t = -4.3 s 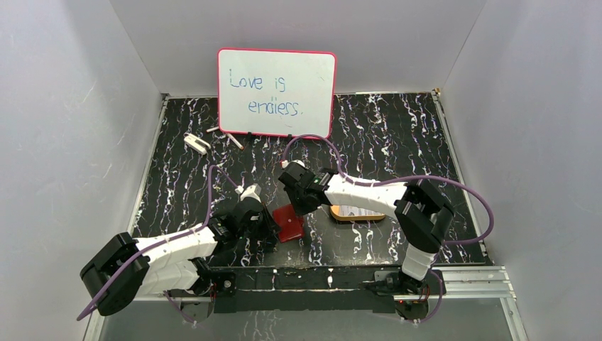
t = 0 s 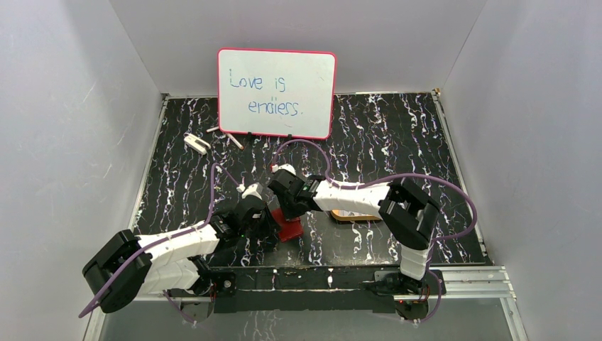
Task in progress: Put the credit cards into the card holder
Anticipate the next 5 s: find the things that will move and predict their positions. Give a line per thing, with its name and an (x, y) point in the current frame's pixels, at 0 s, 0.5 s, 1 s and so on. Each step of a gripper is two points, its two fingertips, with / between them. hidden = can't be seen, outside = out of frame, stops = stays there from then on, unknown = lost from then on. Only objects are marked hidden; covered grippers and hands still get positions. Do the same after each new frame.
robot's left gripper: (279, 227)/(280, 227) (279, 227)/(280, 227) (279, 227)/(280, 227) (279, 227)/(281, 227) (278, 227)/(281, 226) (266, 224)/(277, 221) (267, 224)/(279, 218) (273, 219)/(274, 218) (279, 223)/(280, 223) stops

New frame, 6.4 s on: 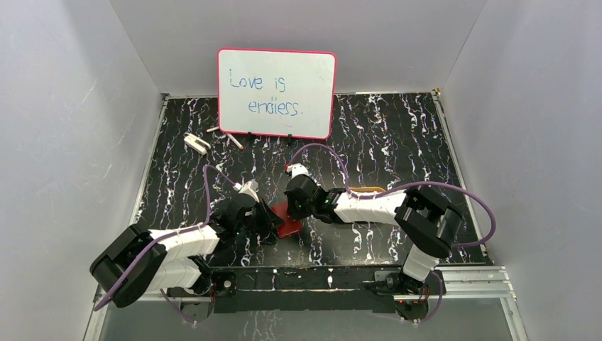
robot's left gripper: (282, 221)/(283, 221) (282, 221)/(283, 221) (282, 221)/(283, 221) (282, 221)/(283, 221) (282, 221)/(283, 221) (282, 221)/(283, 221) (283, 222)/(284, 221) (283, 222)/(285, 221) (284, 221)/(286, 221) (276, 220)/(280, 218) (262, 222)/(275, 217)
robot's right gripper: (288, 212)/(288, 212) (287, 212)/(287, 212) (287, 212)/(287, 212) (288, 213)/(288, 213) (286, 213)/(286, 213) (288, 215)/(288, 215) (290, 217)/(290, 217) (290, 217)/(290, 217) (294, 219)/(294, 219) (290, 221)/(304, 219) (293, 219)/(307, 220)

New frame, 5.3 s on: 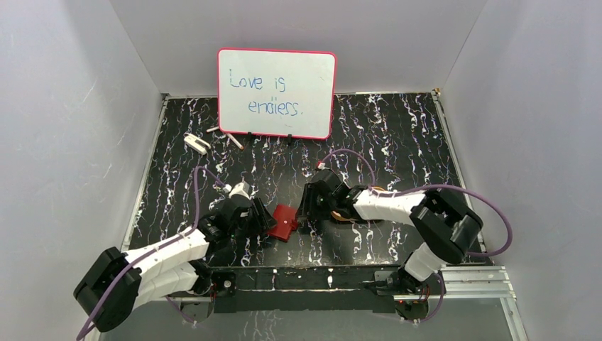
robot's left gripper: (265, 227)/(276, 222) (278, 234)/(283, 232) (270, 218)/(278, 215) (275, 215)/(279, 213) (275, 220)/(278, 218) stops
robot's right gripper: (297, 214)/(307, 216) (284, 203)/(290, 202) (284, 188)/(296, 184) (287, 188)/(297, 184) (283, 210)/(293, 206) (291, 209)/(299, 206) (290, 209)/(298, 206) (296, 211)/(296, 211) (290, 204)/(297, 201) (292, 207)/(296, 205) (294, 207)/(295, 206)

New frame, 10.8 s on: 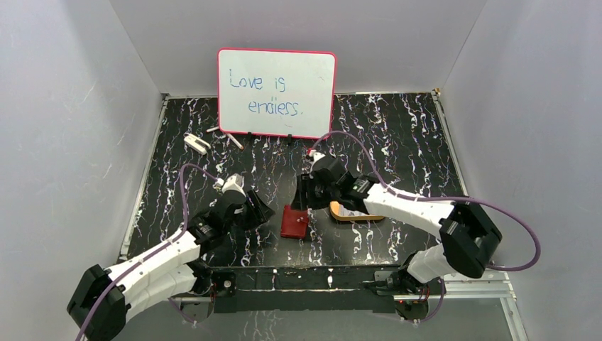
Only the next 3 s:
red card holder: (294, 221) (293, 221) (291, 220) (293, 218) (299, 214) (300, 205) (303, 211)
robot's left gripper: (262, 216)/(273, 211) (260, 221)/(270, 216) (259, 222)/(269, 217) (258, 222)/(268, 217) (259, 218)/(271, 210) (271, 215)/(283, 207) (284, 213)/(292, 207)
robot's right gripper: (292, 207)/(303, 205) (300, 229)/(311, 231) (297, 230)/(304, 231) (298, 226)/(298, 226) (302, 217)/(302, 217) (302, 209)/(302, 209) (300, 212)/(300, 212)

